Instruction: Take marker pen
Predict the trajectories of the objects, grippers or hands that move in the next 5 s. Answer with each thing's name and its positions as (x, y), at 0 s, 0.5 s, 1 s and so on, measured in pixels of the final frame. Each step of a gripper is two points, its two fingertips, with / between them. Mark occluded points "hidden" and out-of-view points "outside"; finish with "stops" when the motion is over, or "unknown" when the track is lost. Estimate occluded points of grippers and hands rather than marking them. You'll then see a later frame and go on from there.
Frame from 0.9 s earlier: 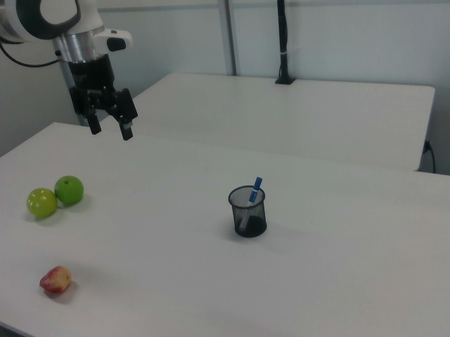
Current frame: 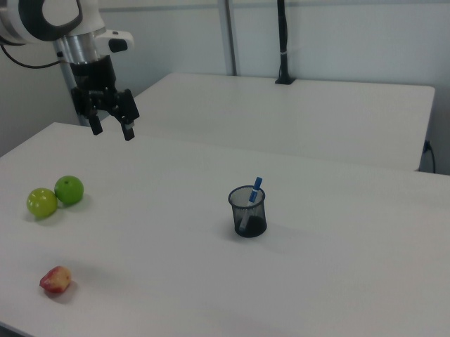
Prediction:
gripper: (131, 139)/(102, 134) (137, 140)/(106, 136) (185, 148)/(153, 143) (226, 154)/(195, 148) (244, 160)/(215, 155) (260, 169)/(231, 162) (276, 184)/(249, 176) (273, 188)/(255, 183) (268, 188)/(261, 186) (267, 187)/(262, 186) (268, 178)/(263, 176)

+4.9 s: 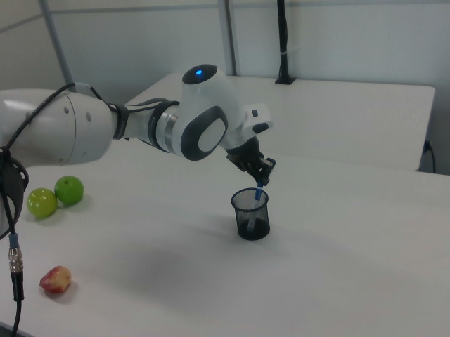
blue and white marker pen: (255, 204) (249, 181) (244, 159) (224, 156) (186, 177) (148, 199) (136, 211) (135, 216) (135, 219) stops
gripper: (268, 183)/(263, 182) (267, 154)/(262, 152) (263, 124)/(258, 123) (232, 132)/(227, 130) (187, 156)/(182, 155) (162, 180)/(158, 179) (150, 192)/(145, 191) (151, 199)/(142, 197) (159, 197)/(134, 192) (159, 172)/(132, 168) (132, 135)/(103, 133)

